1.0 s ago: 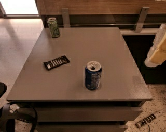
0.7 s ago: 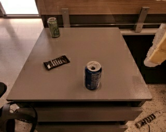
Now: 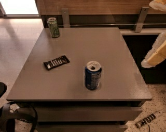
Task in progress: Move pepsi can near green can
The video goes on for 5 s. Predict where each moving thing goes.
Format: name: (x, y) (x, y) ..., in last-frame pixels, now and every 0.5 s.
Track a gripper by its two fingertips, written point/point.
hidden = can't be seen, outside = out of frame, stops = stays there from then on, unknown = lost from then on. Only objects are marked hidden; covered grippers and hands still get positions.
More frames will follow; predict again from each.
blue pepsi can: (93, 76) (93, 76) (93, 76) (93, 76) (93, 76) (93, 76) (93, 76) (93, 75) (92, 74) (92, 73) (92, 71)
robot gripper with yellow fingers: (143, 65)/(150, 4) (126, 74)/(132, 23) (115, 79)/(119, 31) (109, 82)/(113, 37) (108, 85)/(113, 46) (105, 87)/(110, 53) (99, 89)/(101, 55) (94, 89)/(94, 58) (87, 80)/(91, 63) (86, 79)/(90, 63) (87, 76)/(91, 60)

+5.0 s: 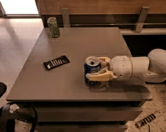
blue pepsi can: (92, 71) (97, 48) (99, 30) (96, 19) (92, 20) (89, 22) (85, 25) (80, 27) (77, 29) stops
robot gripper with yellow fingers: (87, 76)/(91, 60) (92, 52)/(96, 38) (93, 32)/(97, 21) (90, 20)/(94, 12) (86, 21)/(90, 14) (83, 22)/(87, 16) (79, 25)/(83, 19) (74, 27)/(79, 22) (71, 29)/(75, 24) stops

